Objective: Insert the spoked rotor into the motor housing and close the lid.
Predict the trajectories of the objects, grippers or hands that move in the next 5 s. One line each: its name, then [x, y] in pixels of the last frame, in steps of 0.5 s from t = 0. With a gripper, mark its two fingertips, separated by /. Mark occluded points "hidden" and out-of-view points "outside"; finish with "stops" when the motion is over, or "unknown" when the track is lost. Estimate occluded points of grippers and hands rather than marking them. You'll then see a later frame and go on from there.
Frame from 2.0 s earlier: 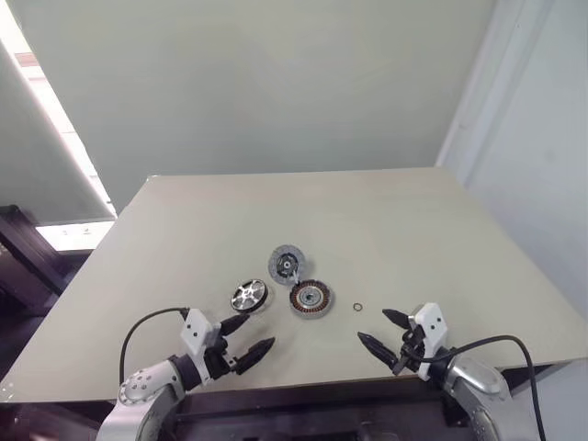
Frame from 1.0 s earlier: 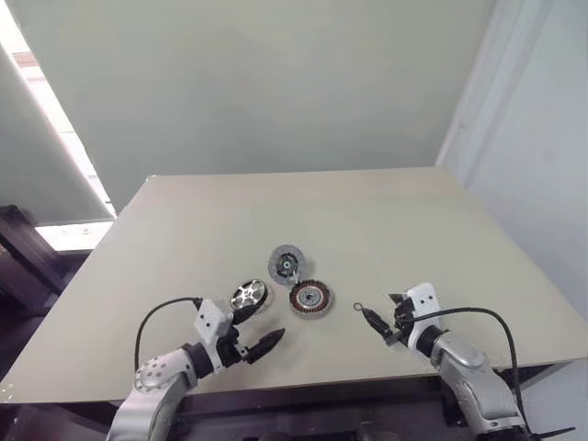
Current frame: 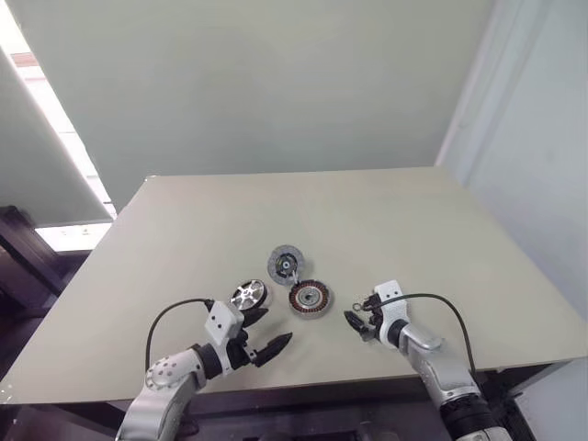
small black ring washer: [357, 307] [357, 307] [356, 305] [319, 288] [310, 295] stops
right gripper: [345, 311]/[369, 299] [350, 310]/[362, 303] [353, 307]/[358, 303] [316, 289]/[322, 285] [307, 296]/[312, 292] [306, 299]/[311, 295] [306, 299]/[311, 295] [306, 299]/[311, 295] [306, 299]/[311, 295] [294, 302]/[314, 285] [303, 294]/[311, 288]

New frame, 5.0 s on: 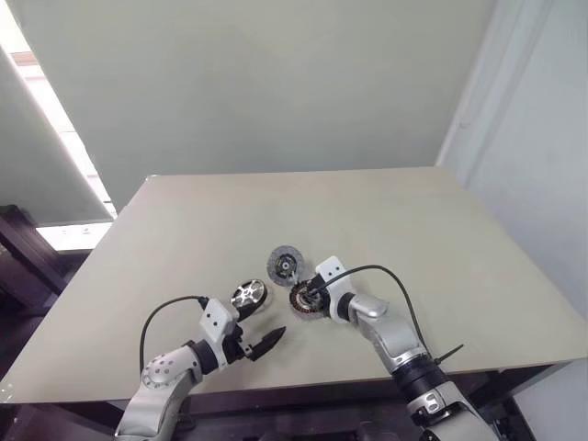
small black ring washer: [309, 297] [309, 297] [309, 297] [309, 297] [309, 297] [309, 300] [310, 304] [305, 317] [303, 320] stops
motor housing with copper coils: [310, 299] [310, 299] [310, 299] [310, 299] [310, 299] [310, 302] [311, 305] [306, 318] [304, 322] stops
round gray motor lid: [286, 266] [286, 266] [286, 266] [286, 266] [286, 266] [289, 267] [294, 268] [288, 280] [286, 283] stops
left gripper: [260, 303]/[286, 326] [260, 302]/[286, 325] [259, 303]/[285, 326] [260, 302]/[287, 324] [260, 302]/[286, 325] [260, 303]/[285, 326] [259, 303]/[285, 326] [256, 306]/[282, 328] [251, 310]/[277, 330] [245, 313]/[273, 331] [227, 315]/[250, 316]
right gripper: [303, 294]/[311, 288] [303, 300]/[310, 294] [305, 296]/[311, 289] [310, 327]/[333, 301] [308, 333]/[329, 292] [309, 332]/[327, 292] [310, 328]/[324, 292] [306, 338]/[317, 300] [301, 343]/[316, 301] [297, 349]/[314, 302] [300, 336]/[310, 298]

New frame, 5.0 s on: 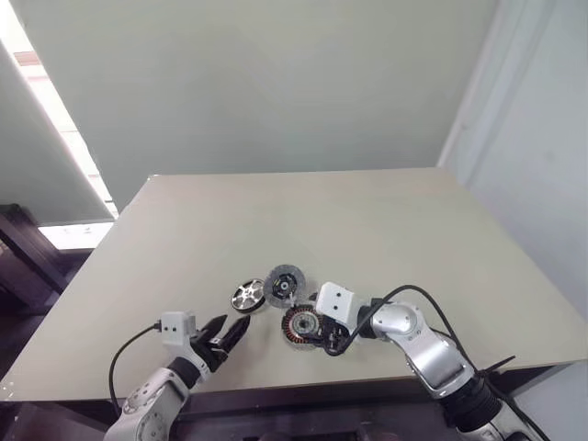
silver spoked rotor: [249, 296] [249, 296] [253, 296] [256, 295] [256, 291] [210, 284] [258, 313] [295, 310] [303, 317] stops
left gripper: [227, 315]/[250, 316] [246, 322]/[254, 314] [246, 304]/[249, 297] [246, 292]/[247, 286] [244, 290]/[245, 285] [193, 287]/[194, 281] [240, 311]/[243, 306] [277, 306]/[280, 300] [287, 314]/[289, 307] [292, 314]/[294, 309] [293, 313]/[295, 308]
right gripper: [300, 336]/[310, 298] [307, 315]/[311, 309] [305, 311]/[310, 306] [304, 308]/[309, 304] [306, 307]/[310, 303] [311, 304]/[314, 300] [327, 314]/[331, 311] [340, 315]/[344, 311] stops

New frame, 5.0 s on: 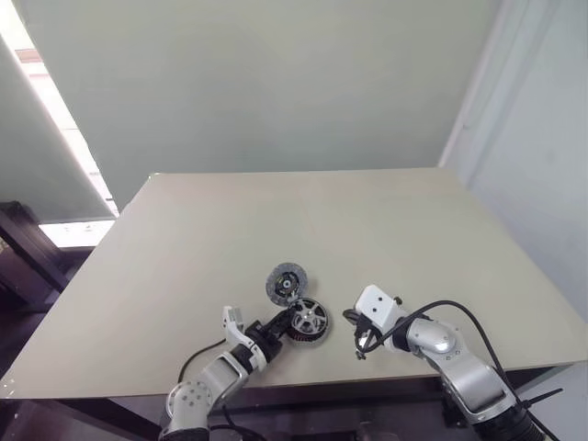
left gripper: [293, 313]/[295, 308] [291, 311]/[295, 299] [264, 297]/[279, 292] [234, 284]/[261, 284] [231, 283]/[258, 289] [234, 289]/[260, 293] [245, 297]/[259, 299] [253, 304]/[258, 303] stops
right gripper: [343, 314]/[346, 311] [341, 313]/[345, 310] [329, 311]/[333, 307] [315, 308]/[319, 303] [294, 304]/[299, 300] [304, 320]/[309, 315] [307, 320]/[311, 315] [310, 320]/[314, 315] [309, 345]/[321, 302] [307, 378]/[322, 323] [308, 364]/[321, 321]

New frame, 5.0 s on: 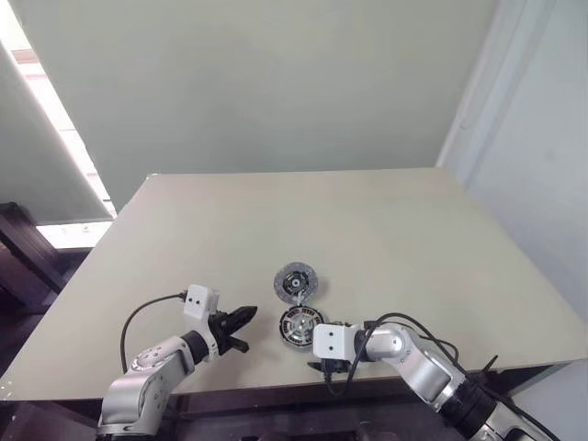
silver spoked rotor: [302, 326] [308, 321] [312, 315] [301, 322] [300, 322] [300, 323] [300, 323] [301, 323] [303, 321] [302, 321] hidden
motor housing with copper coils: [302, 328] [308, 322] [312, 317] [301, 323] stops
round gray motor lid: [297, 283] [322, 281] [334, 279] [322, 285] [322, 287] [322, 287] [323, 288] [324, 288] [332, 292] [337, 297] [336, 299]
left gripper: [253, 308]/[257, 307] [254, 308]/[258, 307] [255, 308]/[260, 307] [255, 311]/[260, 311] [254, 308]/[259, 308] [255, 318]/[260, 318] [259, 341]/[263, 343] [266, 346]/[271, 348] [262, 342]/[267, 344] [258, 340]/[262, 341] [256, 340]/[260, 341]
right gripper: [308, 364]/[321, 321] [303, 345]/[321, 308] [298, 333]/[320, 302] [288, 338]/[310, 308] [276, 355]/[305, 308] [300, 360]/[318, 311] [303, 365]/[318, 314] [307, 362]/[320, 314] [304, 346]/[318, 307] [292, 341]/[313, 307] [284, 340]/[307, 307]

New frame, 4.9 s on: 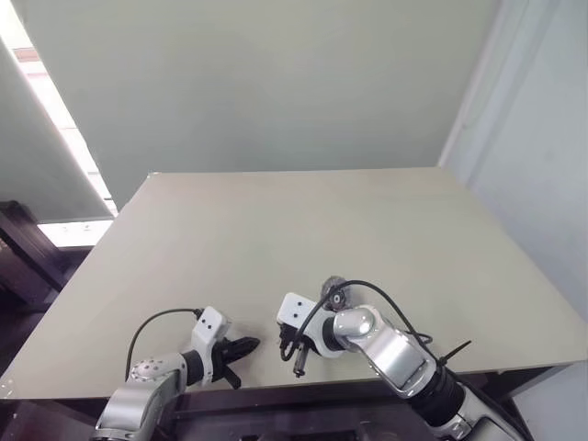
round gray motor lid: [336, 299] [336, 299] [336, 299] [319, 309] [301, 320] stops
right gripper: [285, 341]/[308, 308] [281, 338]/[306, 305] [367, 272]/[377, 252] [334, 297]/[346, 275] [301, 322]/[315, 299] [298, 327]/[311, 300] [296, 331]/[309, 302] stops

